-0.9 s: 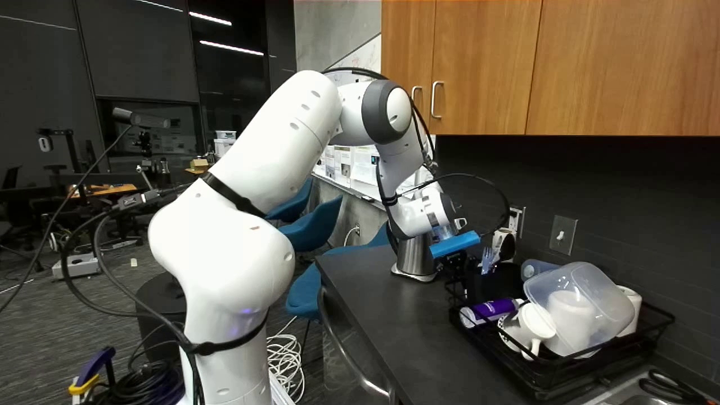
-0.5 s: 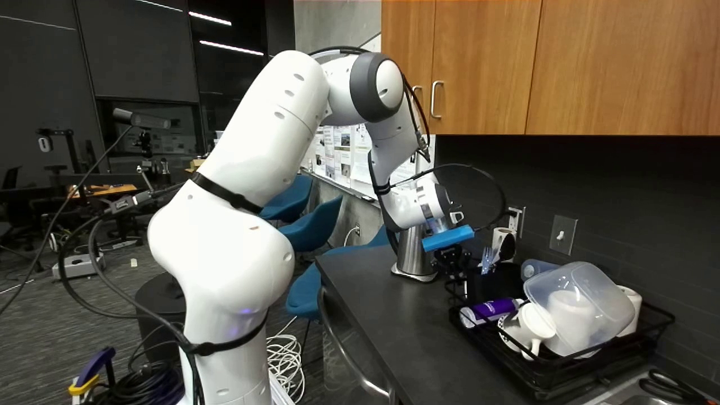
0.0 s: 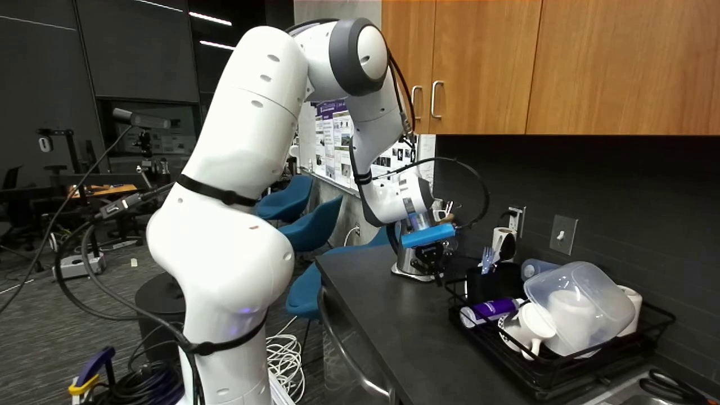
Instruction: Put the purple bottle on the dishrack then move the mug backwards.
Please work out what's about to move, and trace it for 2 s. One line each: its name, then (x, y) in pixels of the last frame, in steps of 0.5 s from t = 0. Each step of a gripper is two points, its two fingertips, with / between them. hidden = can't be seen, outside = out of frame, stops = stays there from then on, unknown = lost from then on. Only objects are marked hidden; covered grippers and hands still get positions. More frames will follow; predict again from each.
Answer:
gripper: (441, 285)/(441, 285) (431, 301)/(431, 301) (426, 333)/(426, 333) (426, 371)/(425, 371) (450, 396)/(433, 381)

